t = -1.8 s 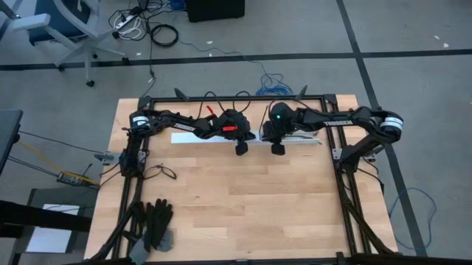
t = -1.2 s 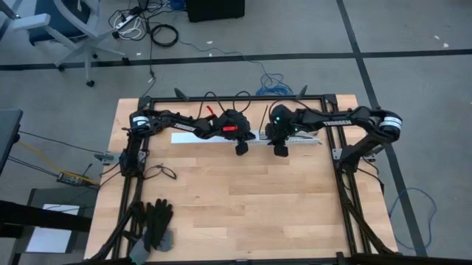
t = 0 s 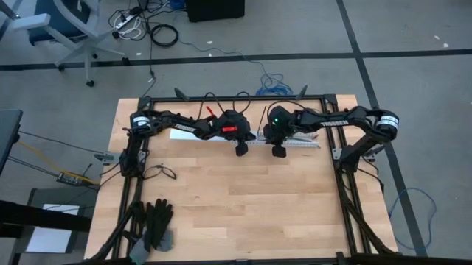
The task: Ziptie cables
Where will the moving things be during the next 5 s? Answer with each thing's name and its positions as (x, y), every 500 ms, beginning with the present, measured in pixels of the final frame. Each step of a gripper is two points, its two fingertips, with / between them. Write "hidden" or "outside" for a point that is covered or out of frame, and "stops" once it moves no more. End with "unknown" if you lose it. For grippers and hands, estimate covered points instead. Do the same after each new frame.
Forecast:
robot's left gripper: (255, 139)/(255, 139) (255, 139)/(255, 139) (255, 139)/(255, 139) (255, 139)/(255, 139) (255, 139)/(255, 139) (256, 139)/(256, 139) (263, 141)/(263, 141) (264, 140)/(264, 140) (265, 139)/(265, 139) (267, 131)/(267, 131) (252, 139)/(252, 139)
robot's right gripper: (264, 143)/(264, 143) (261, 143)/(261, 139) (260, 143)/(260, 133) (260, 146)/(260, 135) (259, 143)/(260, 135) (259, 143)/(259, 135) (258, 143)/(258, 135) (259, 139)/(260, 128) (267, 139)/(268, 128) stops

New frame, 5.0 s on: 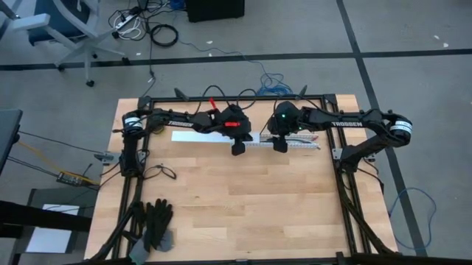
black zip tie: (267, 124) (268, 124) (268, 125) (269, 125) (271, 126) (274, 126) stops

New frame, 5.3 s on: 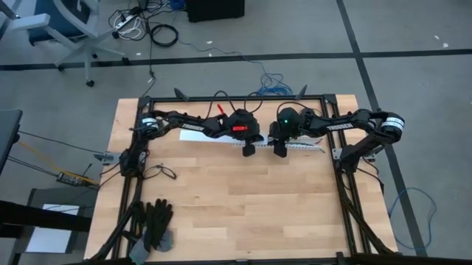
robot's left gripper: (263, 139)/(263, 139) (266, 139)/(266, 139) (265, 139)/(265, 139) (268, 137)/(268, 137) (262, 137)/(262, 137) (255, 142)/(255, 142) (254, 139)/(254, 139) (256, 141)/(256, 141) (257, 141)/(257, 141) (255, 142)/(255, 142) (251, 143)/(251, 143)
robot's right gripper: (266, 144)/(267, 138) (266, 145)/(266, 139) (270, 145)/(272, 132) (282, 142)/(287, 128) (289, 149)/(295, 137) (285, 145)/(291, 135) (284, 138)/(292, 127) (284, 140)/(292, 130) (281, 142)/(288, 130) (279, 140)/(286, 127) (278, 142)/(284, 130)

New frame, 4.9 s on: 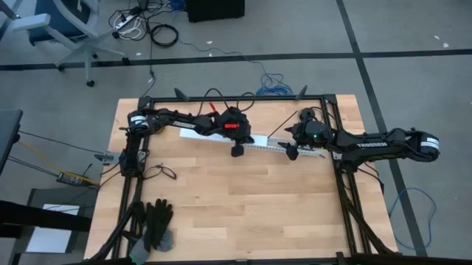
black zip tie: (281, 126) (279, 127) (279, 127) (280, 128) (283, 130) (284, 131) (285, 131) (285, 131) (287, 132) stops
robot's left gripper: (252, 143)/(252, 143) (249, 143)/(249, 143) (249, 144)/(249, 144) (252, 143)/(252, 143) (256, 142)/(256, 142) (257, 140)/(257, 140) (255, 140)/(255, 140) (257, 140)/(257, 140) (264, 140)/(264, 140) stops
robot's right gripper: (278, 142)/(284, 130) (273, 144)/(278, 130) (267, 149)/(270, 136) (268, 149)/(269, 141) (267, 148)/(269, 140) (270, 148)/(272, 138) (275, 151)/(278, 140) (276, 149)/(278, 140) (274, 149)/(276, 140) (274, 149)/(276, 140) (278, 149)/(281, 139)

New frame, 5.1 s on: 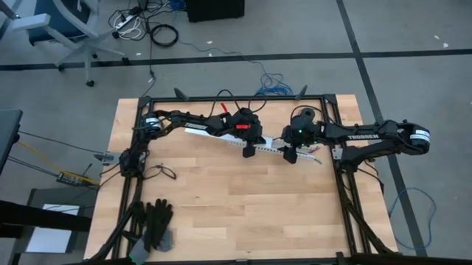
black zip tie: (287, 135) (286, 136) (283, 136) (282, 136) (282, 136) (281, 136) (280, 138) (280, 138) stops
robot's right gripper: (278, 149)/(281, 140) (281, 153)/(283, 144) (275, 151)/(277, 144) (273, 150)/(274, 141) (274, 149)/(276, 140) (292, 150)/(297, 142) (288, 154)/(293, 147) (280, 153)/(282, 145) (277, 153)/(279, 145) (276, 150)/(278, 141) (274, 155)/(276, 146)

